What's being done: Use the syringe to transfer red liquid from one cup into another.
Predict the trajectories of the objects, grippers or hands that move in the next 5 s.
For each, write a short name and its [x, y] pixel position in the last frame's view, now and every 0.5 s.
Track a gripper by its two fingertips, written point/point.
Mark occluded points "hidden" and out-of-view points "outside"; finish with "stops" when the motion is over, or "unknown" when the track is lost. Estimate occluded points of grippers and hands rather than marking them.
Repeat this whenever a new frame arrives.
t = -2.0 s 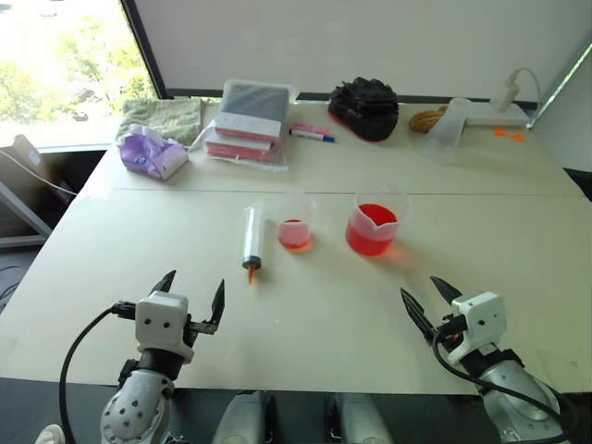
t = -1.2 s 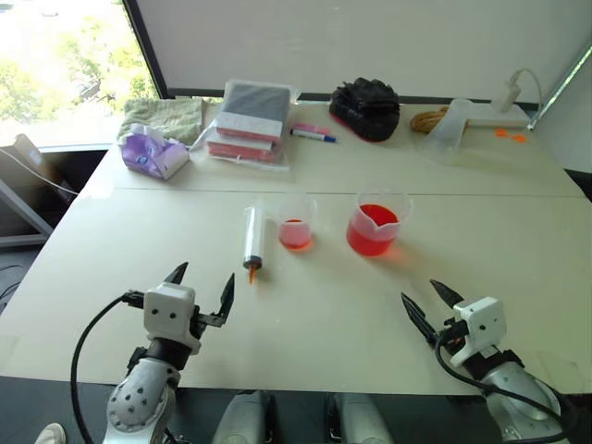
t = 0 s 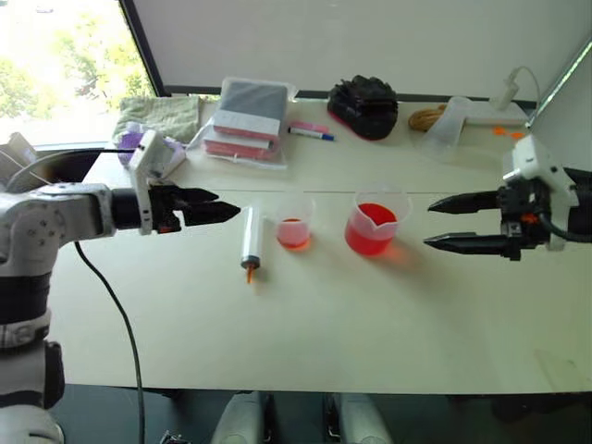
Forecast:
clear syringe with orange tip: [252, 235] [252, 235] [252, 235] [252, 235] [249, 235] [253, 235] [247, 234] [231, 228] [228, 94] [385, 57] [421, 110]
left gripper: [219, 197]/[241, 210] [239, 214]/[262, 223] [231, 214]/[256, 220] [236, 220]/[262, 225] [234, 228]/[261, 232] [237, 228]/[265, 232] [238, 228]/[258, 231] [225, 222]/[244, 225] [228, 81]/[244, 87] [388, 31]/[415, 44] [419, 88]/[446, 107]
right gripper: [427, 209]/[423, 241] [430, 173]/[428, 211] [436, 167]/[433, 204] [440, 160]/[438, 198] [438, 159]/[434, 196] [436, 155]/[431, 192] [434, 154]/[428, 191] [432, 151]/[426, 188] [428, 142]/[420, 179] [460, 140]/[442, 177] [471, 143]/[450, 179]

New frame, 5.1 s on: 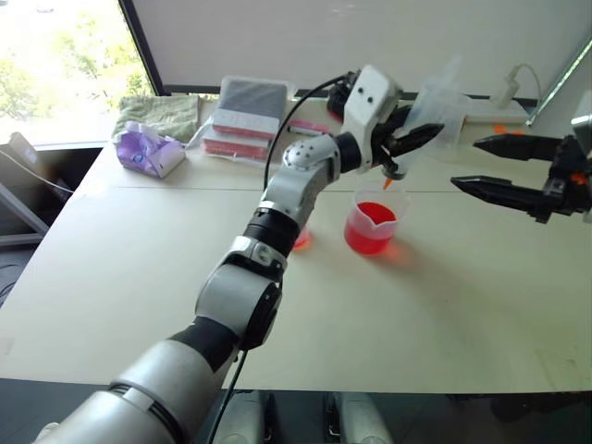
clear syringe with orange tip: [423, 125] [406, 139] [391, 164] [391, 177] [389, 187] [387, 190] [384, 191] [380, 191] [380, 187] [379, 183] [380, 181]
left gripper: [419, 105]/[445, 125] [398, 122]/[425, 137] [384, 148]/[411, 162] [386, 162]/[412, 176] [384, 172]/[409, 188] [381, 177]/[406, 192] [378, 179]/[403, 194] [374, 178]/[399, 193] [373, 175]/[398, 189] stops
right gripper: [473, 144]/[450, 179] [464, 143]/[442, 179] [454, 138]/[434, 174] [445, 124]/[425, 160] [431, 121]/[410, 150] [412, 146]/[392, 165] [404, 155]/[384, 168] [394, 154]/[380, 160] [391, 146]/[379, 152] [389, 139]/[378, 143] [389, 136]/[378, 139]

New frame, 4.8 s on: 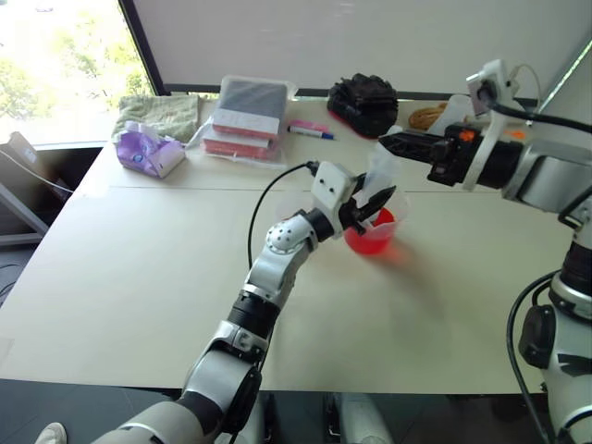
clear syringe with orange tip: [379, 181] [381, 181] [382, 182] [382, 186] [383, 186] [380, 135] [336, 77] [296, 123] [294, 147] [293, 152] [289, 154]
left gripper: [371, 172]/[397, 186] [372, 175]/[397, 189] [374, 179]/[399, 192] [374, 181]/[399, 195] [373, 181]/[398, 195] [369, 132]/[398, 145] [327, 71]/[360, 82] [287, 122]/[316, 132] [285, 147]/[311, 156] [283, 152]/[309, 162] [281, 154]/[307, 165]
right gripper: [388, 136]/[377, 140] [390, 135]/[379, 139] [393, 136]/[381, 142] [394, 140]/[369, 154] [428, 135]/[404, 150] [430, 138]/[407, 153] [424, 137]/[401, 152] [399, 130]/[377, 146] [356, 103]/[336, 118] [311, 106]/[288, 118] [287, 110]/[264, 119]

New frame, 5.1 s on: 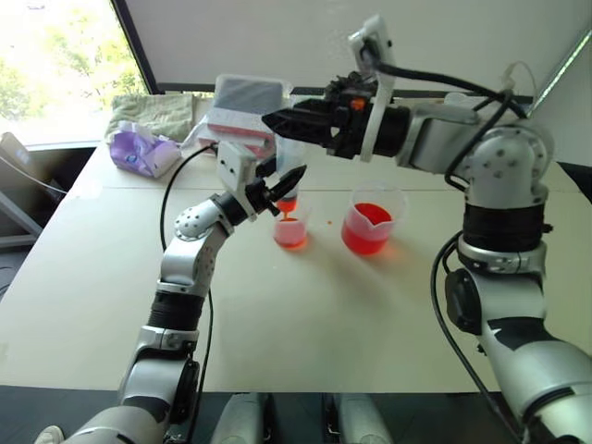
clear syringe with orange tip: [289, 154] [287, 156] [284, 160] [280, 165] [278, 169] [276, 174] [276, 172] [274, 171] [274, 166] [263, 144] [240, 148]
left gripper: [280, 154]/[307, 166] [278, 154]/[304, 166] [278, 157]/[304, 168] [273, 160]/[300, 172] [270, 163]/[297, 175] [267, 163]/[295, 176] [267, 160]/[295, 172] [266, 160]/[294, 171] [265, 154]/[292, 165] [252, 135]/[281, 143] [232, 138]/[257, 142]
right gripper: [284, 110]/[261, 118] [278, 111]/[268, 115] [275, 117]/[264, 122] [270, 123]/[258, 127] [265, 128]/[254, 132] [267, 137]/[256, 141] [267, 135]/[256, 139] [269, 136]/[252, 147] [298, 139]/[277, 154] [337, 143]/[319, 154] [340, 153]/[322, 164]

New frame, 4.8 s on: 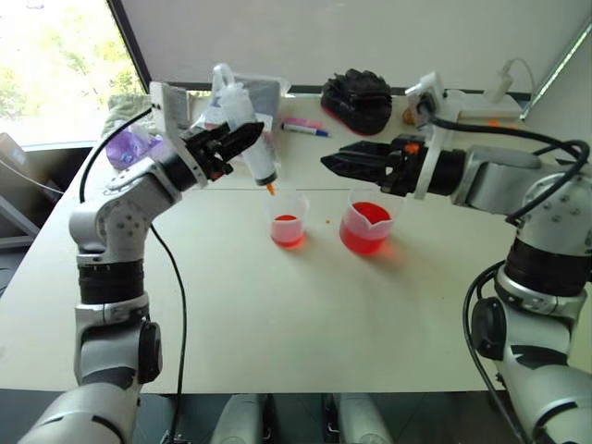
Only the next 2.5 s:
clear syringe with orange tip: [247, 128] [230, 178] [227, 215] [242, 230] [249, 236] [249, 234]
left gripper: [237, 120]/[265, 123] [225, 165]/[245, 169] [224, 199]/[241, 204] [235, 209]/[253, 217] [231, 205]/[252, 214] [209, 189]/[232, 200]
right gripper: [339, 149]/[320, 160] [343, 159]/[325, 169] [347, 168]/[328, 177] [348, 172]/[328, 181] [353, 176]/[333, 186] [370, 190]/[354, 208]

